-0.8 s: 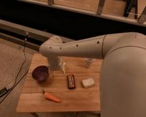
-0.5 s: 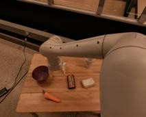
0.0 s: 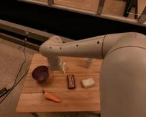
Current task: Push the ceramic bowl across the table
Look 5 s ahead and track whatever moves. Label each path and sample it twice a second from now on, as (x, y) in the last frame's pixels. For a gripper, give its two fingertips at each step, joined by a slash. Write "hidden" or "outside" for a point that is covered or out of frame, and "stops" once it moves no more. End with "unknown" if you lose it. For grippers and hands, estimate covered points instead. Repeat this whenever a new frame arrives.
robot's right gripper: (51, 77)/(65, 75) (51, 77)/(65, 75) (51, 77)/(65, 75) (51, 77)/(65, 75) (51, 77)/(65, 75) (51, 77)/(65, 75) (56, 79)/(70, 76) (63, 80)/(74, 76) (59, 80)/(69, 75) (61, 76)/(70, 70) (59, 77)/(68, 71)

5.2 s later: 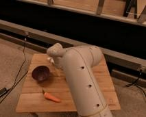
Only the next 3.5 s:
dark purple ceramic bowl: (41, 74) (41, 74) (40, 74) (36, 74) (32, 76) (27, 78) (23, 79) hidden
robot's right gripper: (58, 77)/(67, 71) (55, 77)/(64, 70) (52, 78)/(60, 71) (47, 80)/(55, 73) (39, 82)/(48, 74) (28, 86)/(38, 78) (19, 86)/(28, 77) (14, 84)/(24, 74)

